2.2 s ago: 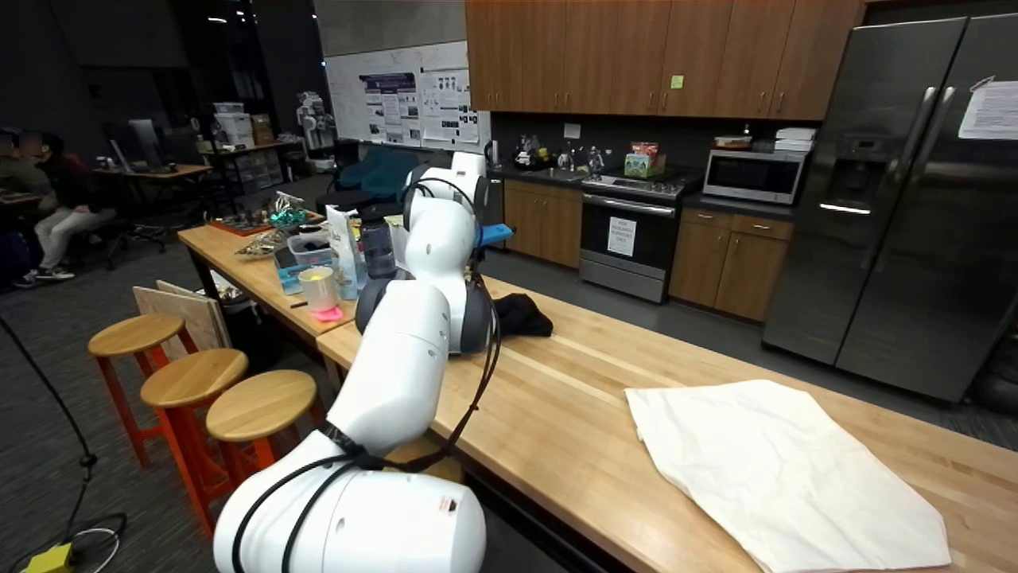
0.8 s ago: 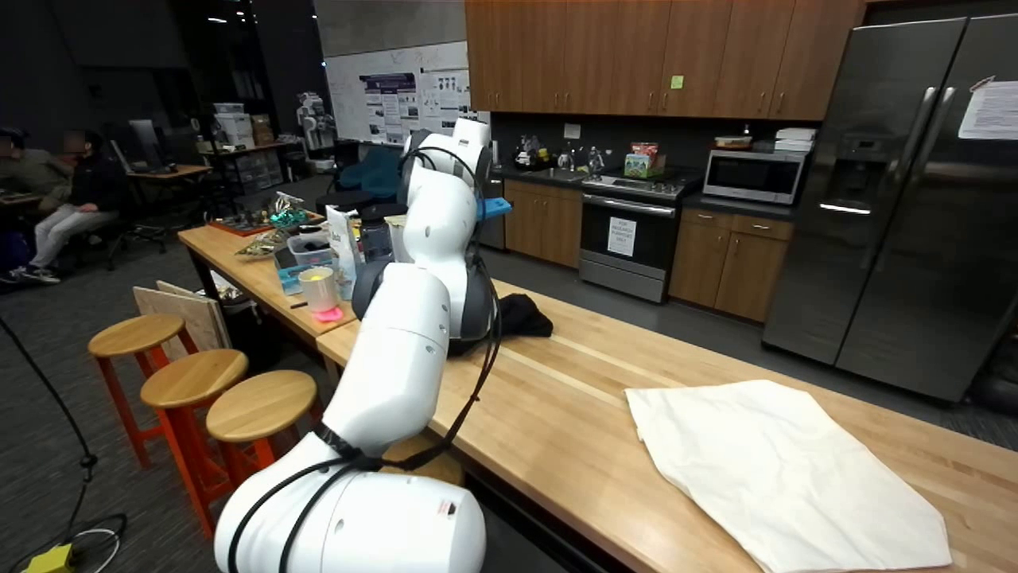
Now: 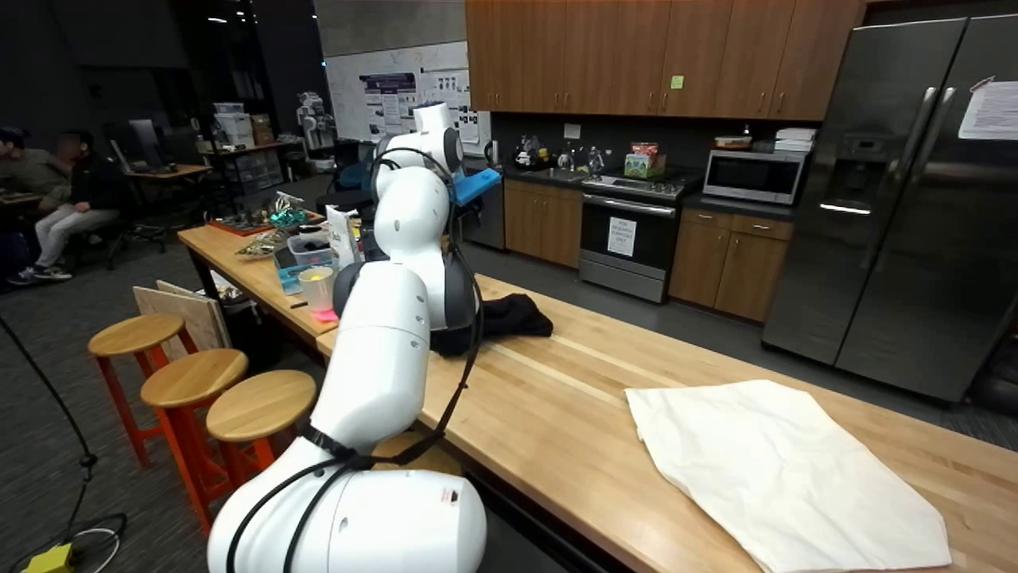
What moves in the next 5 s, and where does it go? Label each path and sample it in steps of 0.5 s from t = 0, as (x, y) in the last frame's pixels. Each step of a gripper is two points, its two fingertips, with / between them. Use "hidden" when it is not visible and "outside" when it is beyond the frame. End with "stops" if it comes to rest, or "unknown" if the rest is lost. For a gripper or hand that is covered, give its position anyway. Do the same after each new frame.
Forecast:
gripper: (478, 226)/(456, 242) (493, 222)/(467, 239) (500, 226)/(472, 243) (496, 242)/(465, 254) (487, 265)/(454, 268) (487, 290)/(454, 285) (477, 306)/(447, 298) (488, 318)/(458, 314) (518, 322)/(488, 328) (526, 308)/(495, 317) (538, 286)/(505, 292)

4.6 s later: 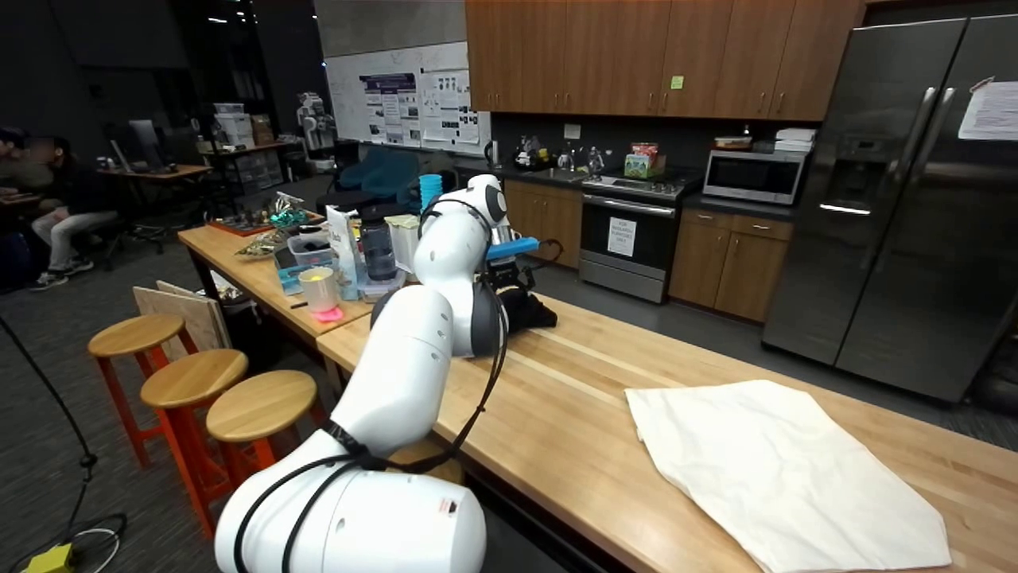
black printed cloth: (490, 318) (490, 318) (490, 318) (490, 318) (490, 318) (491, 318) (499, 313) (507, 301) (491, 302) (477, 311) (470, 314)
gripper: (528, 304)/(497, 312) (538, 286)/(505, 290) (533, 289)/(502, 288) (526, 305)/(497, 302) (521, 319)/(494, 316) (508, 322)/(497, 319) (512, 305)/(507, 304) (516, 273)/(511, 272) (488, 268)/(483, 267) (461, 279)/(455, 277) (464, 282)/(442, 274)

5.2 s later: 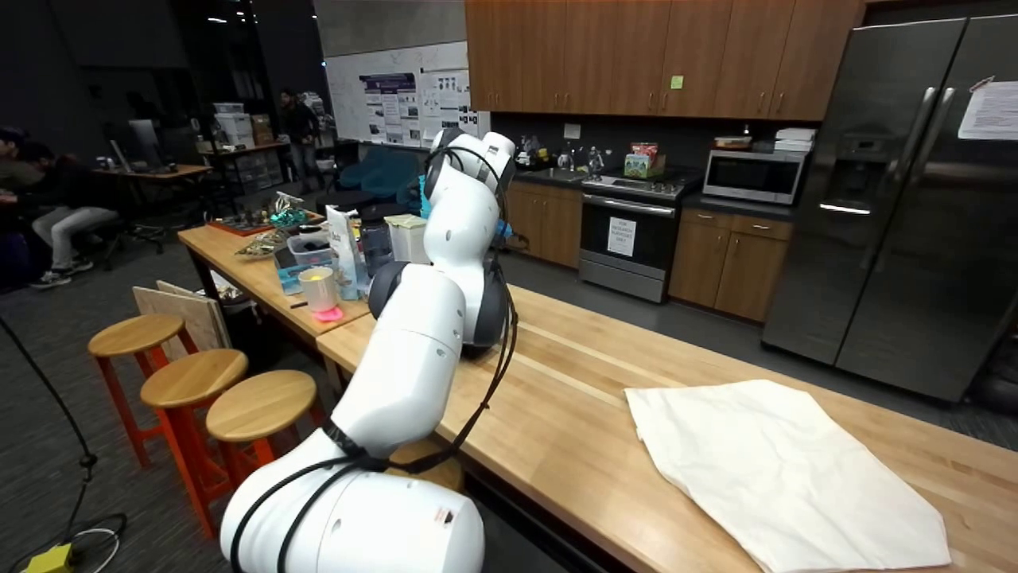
black printed cloth: (468, 314) (468, 315) hidden hidden hidden (485, 323) stops
gripper: (462, 275)/(434, 266) (461, 281)/(431, 271) (472, 315)/(444, 305) (495, 322)/(466, 323) (520, 302)/(493, 314) (517, 278)/(489, 290) (498, 285)/(469, 288) (488, 298)/(461, 296) (489, 312)/(462, 309) (515, 324)/(488, 329) (534, 321)/(509, 334)

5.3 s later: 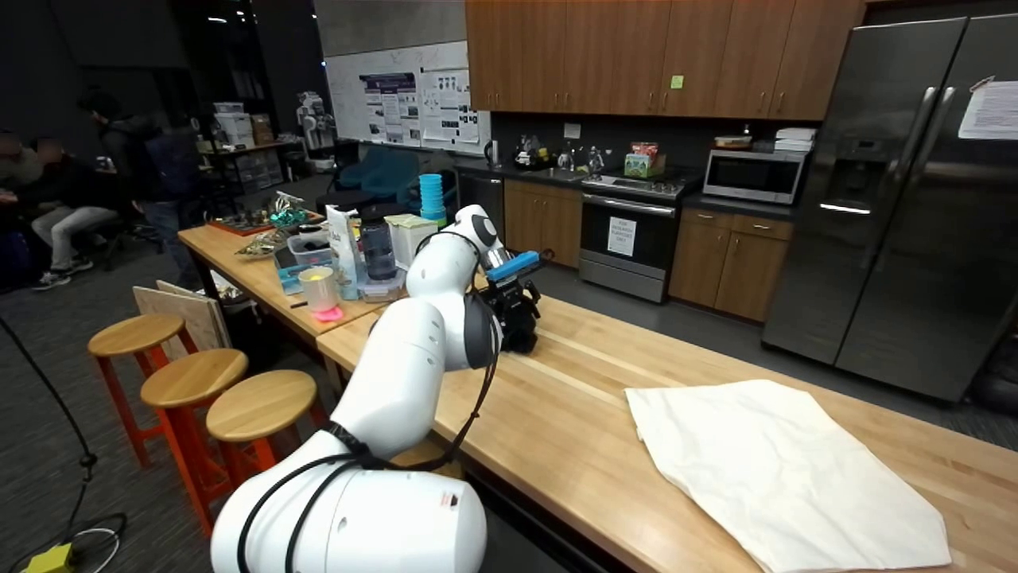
gripper: (539, 317)/(514, 332) (544, 299)/(520, 318) (533, 269)/(509, 289) (510, 270)/(481, 281) (486, 284)/(456, 288) (486, 313)/(457, 310) (502, 331)/(474, 332) (511, 316)/(484, 325) (511, 267)/(483, 280) (514, 241)/(486, 255) (511, 225)/(481, 239)

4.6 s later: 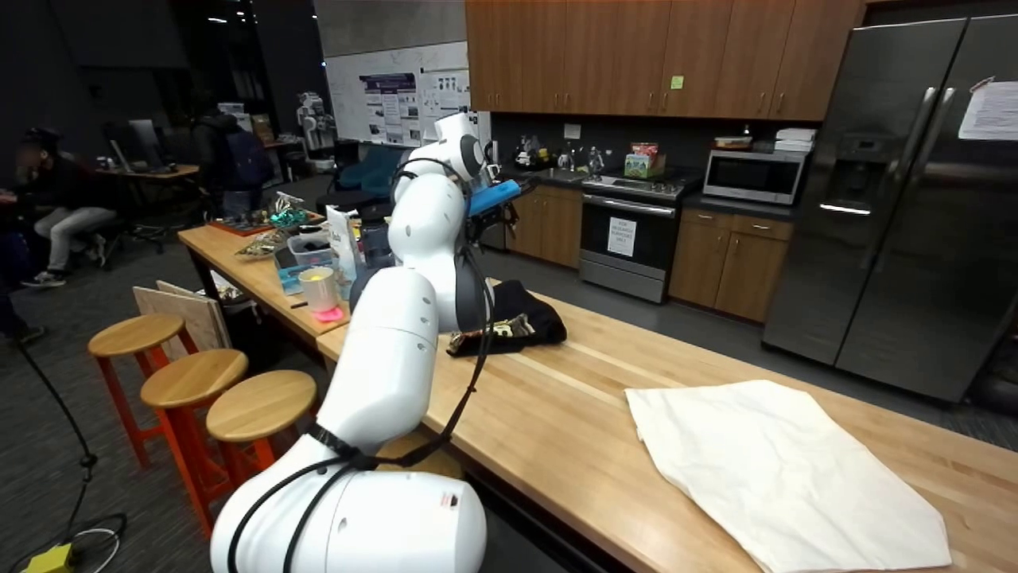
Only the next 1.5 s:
gripper: (514, 237)/(485, 251) (510, 223)/(480, 236) (501, 212)/(470, 225) (494, 207)/(461, 219)

